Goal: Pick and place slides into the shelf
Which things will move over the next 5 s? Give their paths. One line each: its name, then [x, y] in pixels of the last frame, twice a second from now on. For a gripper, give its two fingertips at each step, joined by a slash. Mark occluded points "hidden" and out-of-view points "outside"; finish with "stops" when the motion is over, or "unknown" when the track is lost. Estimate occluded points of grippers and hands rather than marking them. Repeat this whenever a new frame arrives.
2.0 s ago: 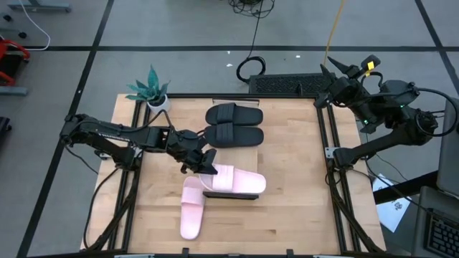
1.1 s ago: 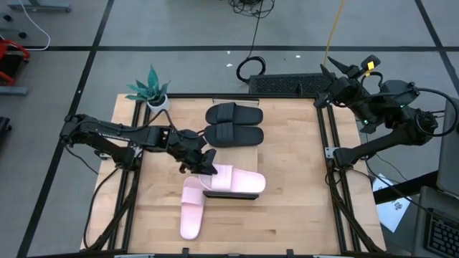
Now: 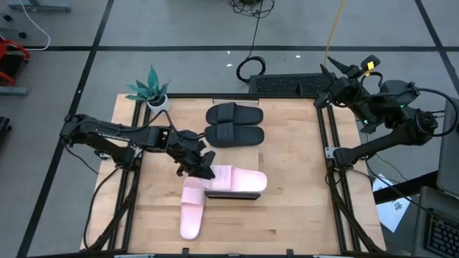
robot's left gripper: [210, 178]/[214, 177] [198, 164]/[202, 164] [201, 157]/[205, 157] [197, 161]/[201, 161] [166, 174]/[170, 176] [172, 188]/[176, 190] [177, 199]/[181, 201] [179, 211]/[183, 212] [178, 205]/[182, 206] [178, 205]/[182, 207] [178, 200]/[183, 201]

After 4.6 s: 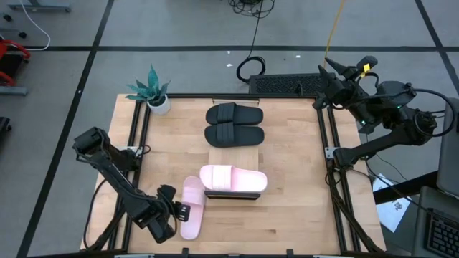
robot's left gripper: [178, 205]/[183, 206] [178, 200]/[183, 201] [178, 204]/[182, 205] [181, 204]/[185, 205] [179, 205]/[183, 206] [175, 204]/[184, 207] [181, 196]/[191, 202] [179, 205]/[189, 210] [175, 197]/[185, 203] [176, 195]/[186, 201] [183, 188]/[192, 192]

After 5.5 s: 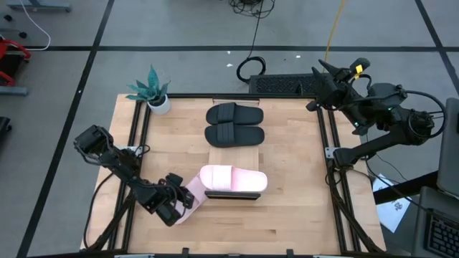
pink slide sandal: [191, 197] [191, 197] [190, 195] [190, 194] [188, 194] [181, 189] [167, 176] [168, 164] [178, 138] [186, 109] [193, 89]
robot's left gripper: [190, 188]/[190, 188] [189, 187]/[190, 188] [189, 182]/[193, 184] [190, 180]/[193, 182] [194, 181]/[194, 181] [179, 178]/[179, 178] [160, 165]/[160, 165] [162, 153]/[162, 153] [172, 130]/[172, 130] [175, 98]/[175, 98] [183, 82]/[183, 82]
robot's right gripper: [312, 67]/[318, 61] [312, 67]/[318, 61] [312, 67]/[318, 61] [312, 67]/[318, 61] [312, 67]/[318, 61] [312, 67]/[318, 61] [312, 67]/[318, 61] [300, 74]/[306, 67] [277, 93]/[281, 86] [254, 110]/[256, 102] [238, 116]/[240, 107]

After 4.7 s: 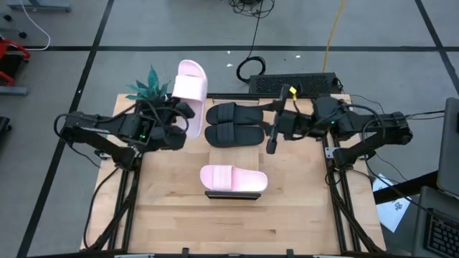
pink slide sandal: [189, 99] [196, 83] [208, 80] [214, 77] [216, 77] [219, 77] stops
robot's left gripper: [178, 92]/[178, 92] [183, 77]/[183, 77] [197, 72]/[197, 72] [202, 71]/[202, 71] [207, 71]/[207, 71] [209, 71]/[209, 71] [208, 71]/[208, 71] [208, 71]/[208, 71] [207, 71]/[207, 71] stops
robot's right gripper: [246, 115]/[248, 107] [235, 106]/[239, 95] [225, 99]/[232, 86] [227, 86]/[236, 74] [225, 86]/[233, 74] [226, 84]/[234, 72] [228, 82]/[236, 70] [229, 78]/[238, 67] [230, 76]/[237, 66] [232, 72]/[233, 71] [236, 67]/[236, 67]

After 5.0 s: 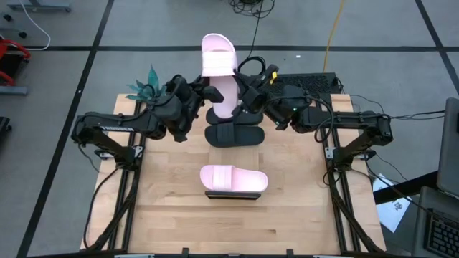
pink slide sandal: [220, 75] [232, 66] [237, 107] [245, 139] [236, 148] [232, 147] [235, 150] [234, 153] [234, 155] stops
robot's left gripper: [208, 74]/[210, 74] [208, 81]/[212, 82] [182, 93]/[187, 94] [181, 103]/[186, 106] [181, 109]/[186, 113] [181, 109]/[186, 113] [181, 104]/[186, 108] stops
robot's right gripper: [236, 67]/[236, 67] [242, 62]/[242, 62] [246, 90]/[246, 90] [250, 130]/[250, 130] [233, 135]/[233, 135] [227, 136]/[227, 136] [229, 140]/[229, 140] [229, 145]/[229, 145] [227, 144]/[227, 144] [229, 149]/[229, 149] [230, 150]/[228, 148]

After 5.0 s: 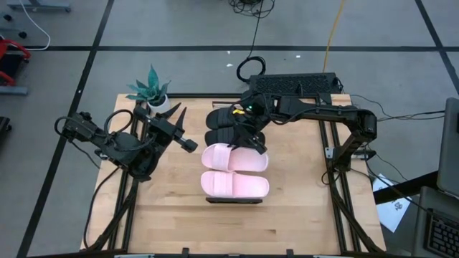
robot's right gripper: [230, 150]/[228, 148] [232, 151]/[228, 147] [232, 148]/[229, 143] [235, 144]/[231, 137] [235, 149]/[230, 141] [236, 147]/[231, 139] [246, 150]/[242, 142] [246, 162]/[243, 153] [239, 163]/[239, 156] [231, 160]/[233, 155] [231, 157]/[234, 153]

